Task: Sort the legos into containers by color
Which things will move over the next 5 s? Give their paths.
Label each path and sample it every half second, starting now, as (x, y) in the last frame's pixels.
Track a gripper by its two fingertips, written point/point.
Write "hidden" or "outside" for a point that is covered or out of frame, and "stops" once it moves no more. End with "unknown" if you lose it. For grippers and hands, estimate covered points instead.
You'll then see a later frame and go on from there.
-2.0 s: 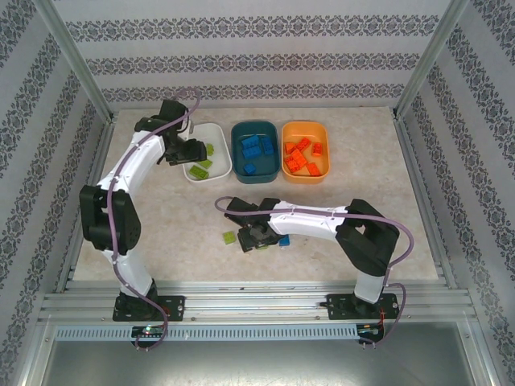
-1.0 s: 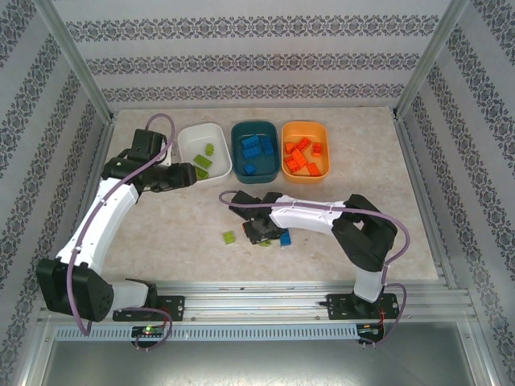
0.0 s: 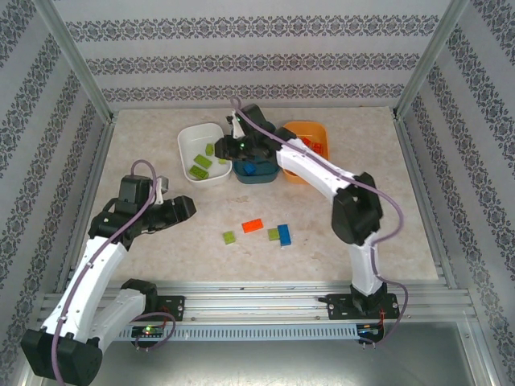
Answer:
long green lego brick: (222, 158) (211, 154) (200, 150) (196, 148) (196, 148) (196, 148) (196, 148) (196, 148) (196, 148) (196, 148) hidden
small green lego brick: (229, 237) (229, 237) (229, 237) (229, 237) (229, 237) (229, 237) (228, 238) (226, 228) (225, 220) hidden (204, 152)
robot's left gripper: (178, 215)/(194, 208) (179, 227)/(194, 219) (179, 229)/(195, 220) (190, 235)/(211, 229) (207, 235)/(235, 234) (213, 238)/(239, 237) (220, 237)/(236, 237) (225, 237)/(235, 237) (213, 196)/(223, 194) (194, 155)/(204, 153) (198, 149)/(207, 147)
robot's right gripper: (217, 153)/(224, 153) (197, 138)/(204, 139) (200, 131)/(211, 135) (233, 145)/(249, 145) (281, 210)/(302, 211) (290, 225)/(311, 226) (289, 227)/(311, 228) (288, 226)/(310, 227) (287, 229)/(309, 229) (284, 232)/(306, 232) (284, 234)/(307, 234)

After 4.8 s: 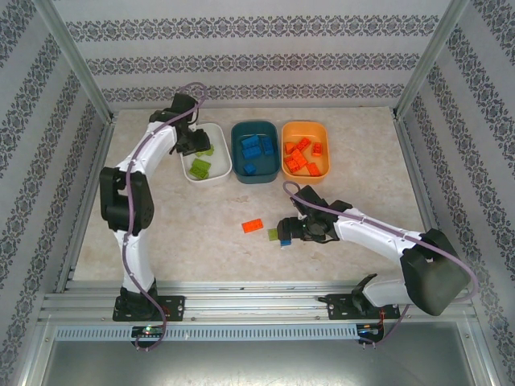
small green lego brick: (200, 151) (208, 153) (216, 156) stops
robot's left gripper: (195, 150)/(205, 148) (199, 148)/(210, 146) (198, 148)/(212, 144) (188, 152)/(204, 147) (188, 186)/(205, 180) (187, 201)/(205, 195) (187, 201)/(206, 194) (185, 209)/(210, 202) (184, 213)/(209, 208) stops
robot's right gripper: (283, 234)/(306, 234) (285, 236)/(308, 236) (282, 240)/(305, 239) (277, 240)/(301, 239) (277, 238)/(297, 236) (282, 241)/(295, 238) (286, 240)/(294, 238) (289, 228)/(296, 227) (282, 171)/(289, 171) (254, 154)/(261, 155) (250, 163)/(260, 163)

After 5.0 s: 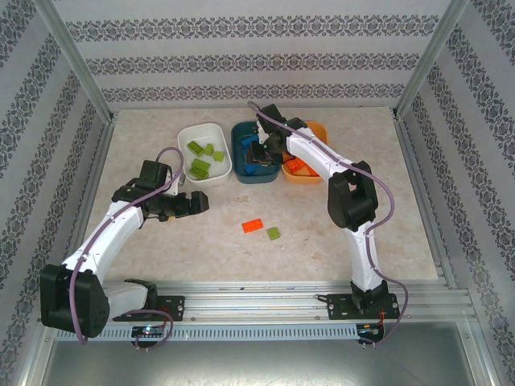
small green lego brick: (273, 233) (273, 233) (273, 233) (273, 233) (273, 233) (274, 233) (274, 233) (275, 233) (275, 233) (267, 221) (230, 172)
robot's right gripper: (250, 163)/(259, 163) (250, 167)/(262, 168) (258, 187)/(276, 186) (265, 227)/(286, 221) (264, 235)/(284, 229) (268, 233)/(279, 229) (262, 223)/(272, 220) (259, 218)/(272, 214) (268, 233)/(279, 230) (265, 224)/(273, 222) (223, 168)/(230, 169)

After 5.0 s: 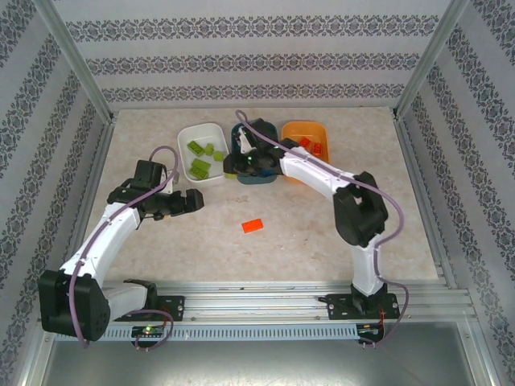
small green lego brick: (230, 172) hidden (197, 136) (210, 143) stops
robot's left gripper: (175, 209)/(200, 203) (165, 204)/(192, 198) (166, 204)/(192, 198) (166, 204)/(192, 198) (174, 202)/(198, 197) (182, 204)/(204, 198) stops
robot's right gripper: (226, 170)/(232, 171) (207, 146)/(213, 147) (200, 129)/(212, 131) (205, 135)/(221, 136) (238, 134)/(263, 133) (257, 199)/(284, 194) (255, 233)/(281, 224) (244, 236)/(269, 228) (242, 231)/(265, 223) (245, 230)/(261, 224) (251, 226)/(266, 222)

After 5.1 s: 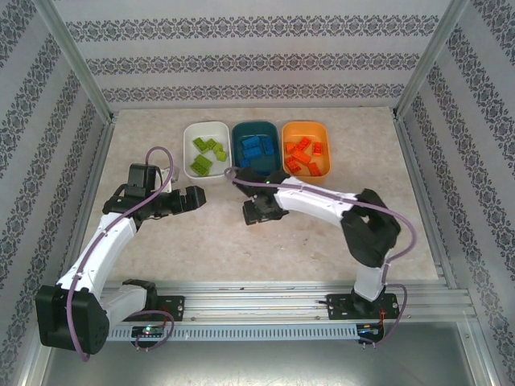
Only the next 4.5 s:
robot's left gripper: (182, 204)/(204, 198) (182, 204)/(204, 198) (182, 204)/(204, 198) (185, 205)/(206, 199) (194, 205)/(212, 198) (194, 204)/(212, 198) (157, 193)/(183, 186) (137, 203)/(166, 196) (148, 186)/(175, 184) (147, 182)/(175, 179)
robot's right gripper: (253, 218)/(269, 215) (289, 166)/(306, 167) (297, 136)/(312, 138) (300, 140)/(314, 142) (300, 143)/(316, 146) (297, 136)/(319, 140) (345, 156)/(369, 164) (336, 175)/(360, 178) (331, 175)/(357, 174) (332, 173)/(359, 173)

